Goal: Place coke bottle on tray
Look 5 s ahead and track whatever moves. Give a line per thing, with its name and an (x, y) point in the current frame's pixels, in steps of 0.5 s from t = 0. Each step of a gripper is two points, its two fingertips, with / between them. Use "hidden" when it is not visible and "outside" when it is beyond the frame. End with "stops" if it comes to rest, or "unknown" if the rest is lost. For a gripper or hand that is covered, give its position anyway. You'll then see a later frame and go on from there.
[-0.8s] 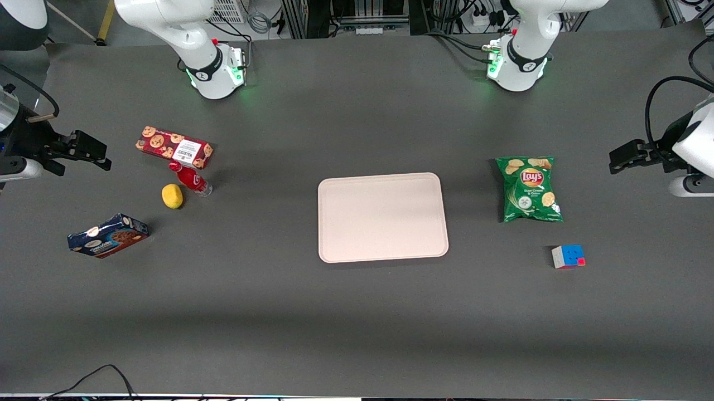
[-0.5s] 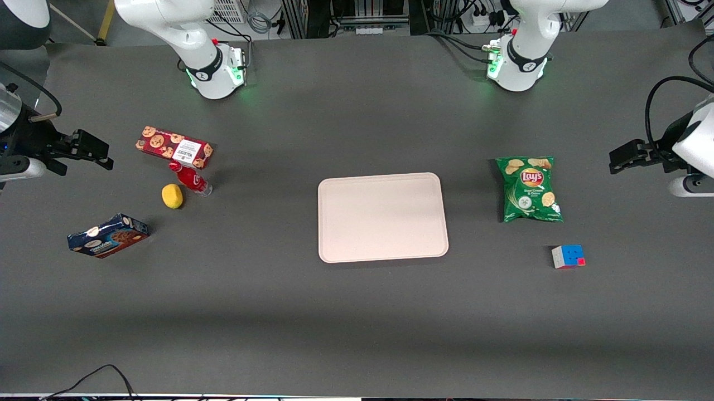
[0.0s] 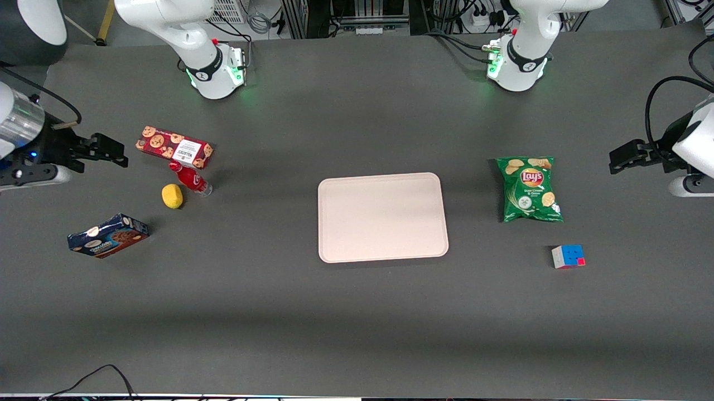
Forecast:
red coke bottle: (192, 179) (192, 179) (192, 179) (192, 179) (192, 179) (191, 179) (187, 177) (160, 167) (164, 164) (238, 176) (315, 191)
gripper: (87, 169)/(127, 164) (126, 172)/(161, 167) (155, 175)/(186, 170) (161, 174)/(191, 169) (163, 172)/(193, 167) (172, 173)/(186, 170) (173, 171)/(183, 169) (136, 156)/(149, 153) (126, 146)/(141, 143) (232, 157)/(247, 155) (309, 176)/(322, 176)

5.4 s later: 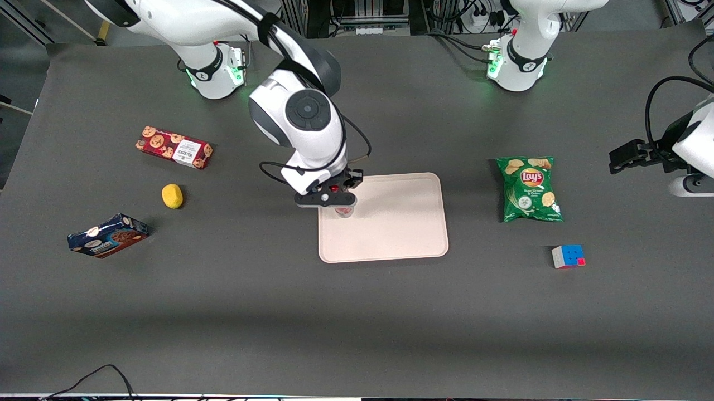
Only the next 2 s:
gripper: (333, 189)/(346, 189) (331, 199)/(343, 200) (328, 201)/(345, 202) (294, 205)/(329, 209) (182, 197)/(221, 195)

